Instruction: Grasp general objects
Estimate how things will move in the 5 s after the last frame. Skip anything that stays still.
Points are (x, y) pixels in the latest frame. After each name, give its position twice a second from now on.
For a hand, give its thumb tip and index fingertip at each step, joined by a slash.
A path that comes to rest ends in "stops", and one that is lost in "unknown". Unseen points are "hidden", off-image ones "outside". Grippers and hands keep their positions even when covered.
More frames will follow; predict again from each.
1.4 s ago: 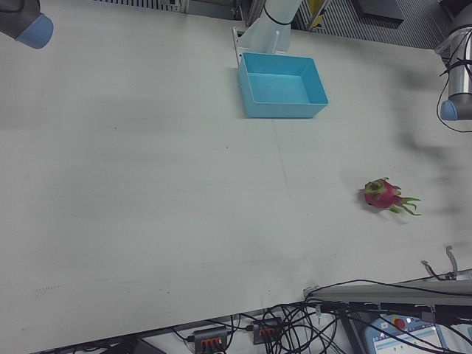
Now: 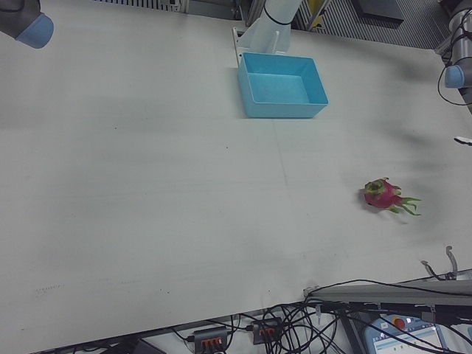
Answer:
white five-fingered robot hand: (454, 139)/(471, 179) (416, 149)/(441, 191) (396, 157)/(421, 200) (387, 164)/(408, 205) (378, 171)/(395, 211) (369, 170)/(384, 211) (364, 170)/(381, 211) (369, 172)/(386, 214) (371, 174)/(388, 216) (370, 175)/(386, 214) (371, 171)/(389, 207)

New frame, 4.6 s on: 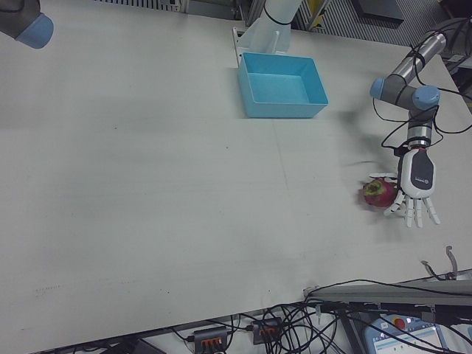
pink dragon fruit: (381, 193) (384, 187) (387, 182) (373, 155) (348, 113) (322, 68) (294, 47) (280, 36) (274, 32) (278, 49) (281, 65)
white five-fingered robot hand: (370, 176)/(386, 214) (371, 170)/(390, 205) (372, 165)/(394, 197) (362, 137)/(376, 170) (344, 93)/(344, 128) (324, 48)/(311, 80) (299, 28)/(282, 59) (289, 16)/(267, 49) (288, 9)/(263, 46) (312, 37)/(287, 82) (337, 65)/(312, 117)

